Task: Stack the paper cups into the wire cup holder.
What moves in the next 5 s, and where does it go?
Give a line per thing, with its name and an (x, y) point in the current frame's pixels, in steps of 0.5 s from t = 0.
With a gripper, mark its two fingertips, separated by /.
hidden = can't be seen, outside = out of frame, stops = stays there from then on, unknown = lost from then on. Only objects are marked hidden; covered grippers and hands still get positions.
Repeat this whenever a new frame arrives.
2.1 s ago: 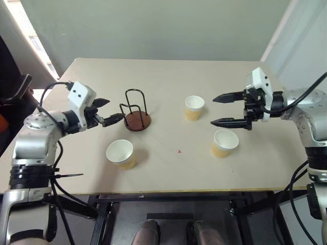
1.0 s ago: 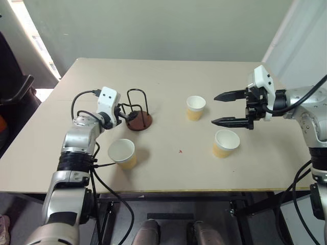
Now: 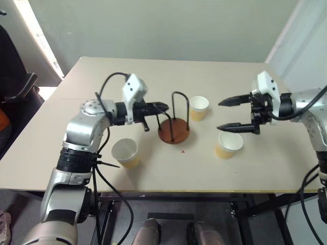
wire cup holder with wooden base: (173, 121) (182, 144) (186, 154) (184, 154) (182, 154) stops
yellow paper cup: (226, 143) (226, 143) (226, 143) (226, 143) (226, 143) (226, 141) (214, 129) (194, 120) (191, 132) (185, 143) (180, 152)
left gripper: (169, 108)/(168, 106) (183, 130)/(182, 128) (185, 142)/(185, 137) (169, 151)/(170, 138) (153, 161)/(155, 139) (146, 159)/(146, 133) (144, 152)/(141, 128) (144, 152)/(140, 129) (145, 148)/(139, 126) (150, 133)/(140, 113) (156, 122)/(144, 106)
right gripper: (216, 128)/(218, 105) (223, 143)/(222, 119) (222, 150)/(221, 126) (225, 154)/(224, 131) (227, 159)/(227, 137) (225, 155)/(226, 143) (212, 139)/(217, 131) (194, 133)/(199, 123) (193, 136)/(198, 125) (191, 123)/(196, 109) (190, 116)/(195, 99)

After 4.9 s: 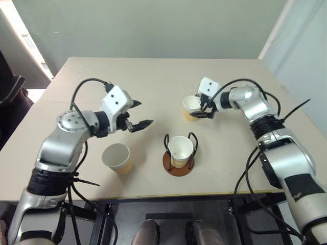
yellow paper cup: (195, 108) (197, 99) (200, 88) (196, 103) (184, 126) (184, 133) (180, 148) stops
yellow paper cup: (121, 155) (121, 155) (121, 155) (121, 155) (121, 155) (121, 155) (121, 155) (121, 155) (119, 155) (111, 156) (154, 105)
left gripper: (153, 120)/(142, 103) (154, 124)/(143, 107) (151, 126)/(141, 108) (151, 133)/(142, 114) (154, 145)/(147, 125) (153, 148)/(146, 127) (150, 148)/(143, 128) (124, 141)/(120, 120) (117, 152)/(118, 134) (118, 149)/(117, 146) (151, 94)/(152, 88)
right gripper: (190, 114)/(195, 97) (193, 107)/(199, 93) (198, 96)/(204, 86) (198, 112)/(202, 105) (186, 136)/(189, 129) (186, 142)/(186, 134) (190, 150)/(180, 134) (167, 130)/(163, 99) (162, 142)/(158, 112) (165, 141)/(162, 111) (221, 146)/(216, 117)

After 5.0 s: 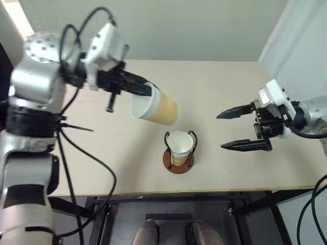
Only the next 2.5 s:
yellow paper cup: (154, 105) (173, 124) (177, 132) (183, 136) (193, 138) (183, 146)
left gripper: (151, 94)/(152, 88) (177, 113)/(179, 108) (180, 123)/(185, 115) (180, 129)/(193, 115) (205, 112)/(215, 92) (171, 110)/(176, 90)
right gripper: (221, 146)/(216, 117) (223, 148)/(222, 119) stops

